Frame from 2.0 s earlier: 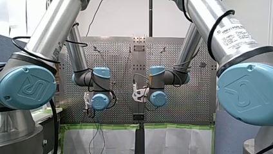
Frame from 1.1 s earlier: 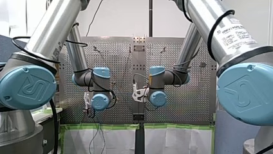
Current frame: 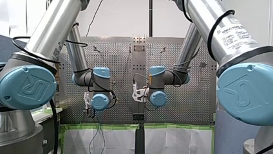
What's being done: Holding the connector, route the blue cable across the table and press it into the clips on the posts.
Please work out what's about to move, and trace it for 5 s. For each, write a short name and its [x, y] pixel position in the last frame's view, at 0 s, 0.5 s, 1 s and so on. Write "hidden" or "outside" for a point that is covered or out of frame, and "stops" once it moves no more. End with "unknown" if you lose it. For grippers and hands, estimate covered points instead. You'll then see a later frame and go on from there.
robot's left gripper: [111, 93] [111, 93] [111, 93] [111, 93] [111, 93] [111, 93] [111, 93] [111, 93] [111, 93] [108, 104] [108, 106]
robot's right gripper: [146, 92] [146, 92] [146, 92] [146, 92] [146, 92] [146, 92] [146, 92] [145, 95] [146, 101] stops

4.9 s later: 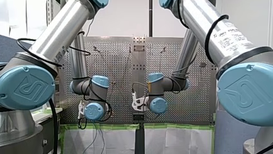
blue cable with connector: [96, 134] [95, 131] [92, 125] [90, 120] [89, 117] [86, 112] [86, 111] [86, 110] [86, 109] [84, 109] [82, 109]
robot's left gripper: [108, 107] [106, 100] [102, 89] [99, 76] [97, 66] [91, 57] [88, 50] [90, 52] [88, 50] [87, 48] [85, 48]
robot's right gripper: [146, 101] [139, 92] [134, 74] [129, 63] [125, 61] [121, 56] [116, 57] [115, 53] [114, 52] [111, 49] [108, 46]

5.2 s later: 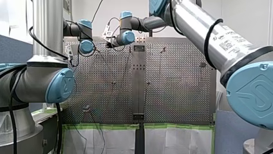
blue cable with connector: [81, 109] [80, 109] [81, 108] [82, 108] [82, 108] [83, 108] [83, 107] [83, 107] [84, 107] [87, 106] [88, 106]
robot's left gripper: [85, 48] [84, 49] [85, 49] [86, 50] [86, 49] [86, 54] [84, 52] [85, 53] [87, 52] [91, 47] [97, 46]
robot's right gripper: [108, 45] [107, 46] [107, 47] [109, 49] [112, 50] [113, 50] [115, 50] [117, 48] stops

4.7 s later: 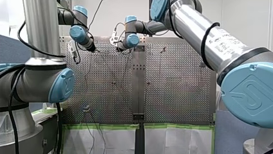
robot's left gripper: [93, 47] [100, 44] [102, 46] [103, 48] [103, 51] [103, 51] [99, 52] [99, 64] [100, 76] [104, 77] [104, 83]
robot's right gripper: [118, 49] [118, 49] [118, 49] [118, 49] [118, 49] [117, 49] [117, 52] [117, 60] [119, 71] [121, 77] [123, 84]

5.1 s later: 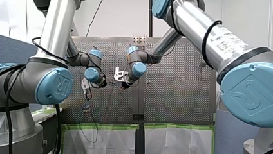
robot's left gripper: [105, 83] [105, 84] [105, 82] [105, 83] [106, 83] [105, 81] [104, 81] [106, 81] [116, 75] [122, 76] [123, 82]
robot's right gripper: [123, 86] [126, 85] [128, 84] [130, 84] [134, 82] [134, 80] [135, 81] [137, 82] stops

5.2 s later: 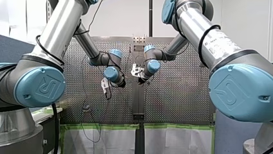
blue cable with connector: [91, 100] [91, 100] [91, 100] [91, 100] [91, 98] [91, 93] [92, 89] [94, 85] stops
robot's left gripper: [124, 83] [125, 85] [124, 85] [125, 84] [124, 77] [123, 68] [122, 53] [122, 46] [122, 49] [123, 51] [120, 51]
robot's right gripper: [140, 81] [139, 81] [139, 81] [139, 81] [140, 72] [142, 60] [143, 47] [143, 48] [144, 50] [146, 49] [149, 50]

